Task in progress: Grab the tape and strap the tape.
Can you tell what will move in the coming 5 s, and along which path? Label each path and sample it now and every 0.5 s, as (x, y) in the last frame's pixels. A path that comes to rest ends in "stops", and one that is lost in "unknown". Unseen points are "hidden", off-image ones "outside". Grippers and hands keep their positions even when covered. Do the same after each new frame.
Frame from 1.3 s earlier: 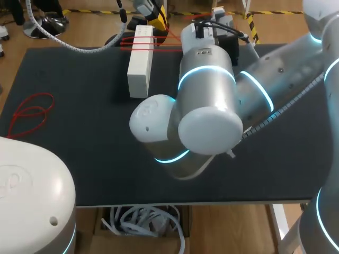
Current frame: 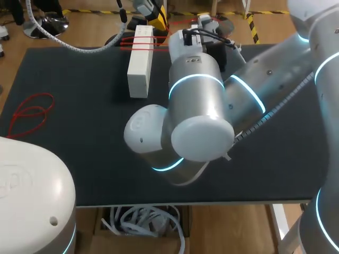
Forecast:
robot's right gripper: (204, 19) (201, 19) (200, 20) (202, 20) (198, 21) (192, 21) (185, 21) (179, 23) (180, 21) (186, 22) (211, 20)

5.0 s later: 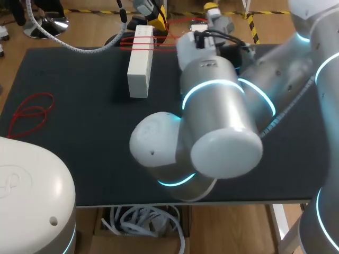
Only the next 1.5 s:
red cord loop: (187, 32) (186, 33) (164, 52) (124, 77)
robot's left gripper: (163, 23) (163, 23) (143, 39) (100, 71)
robot's right gripper: (211, 20) (234, 11) (242, 3) (242, 3)

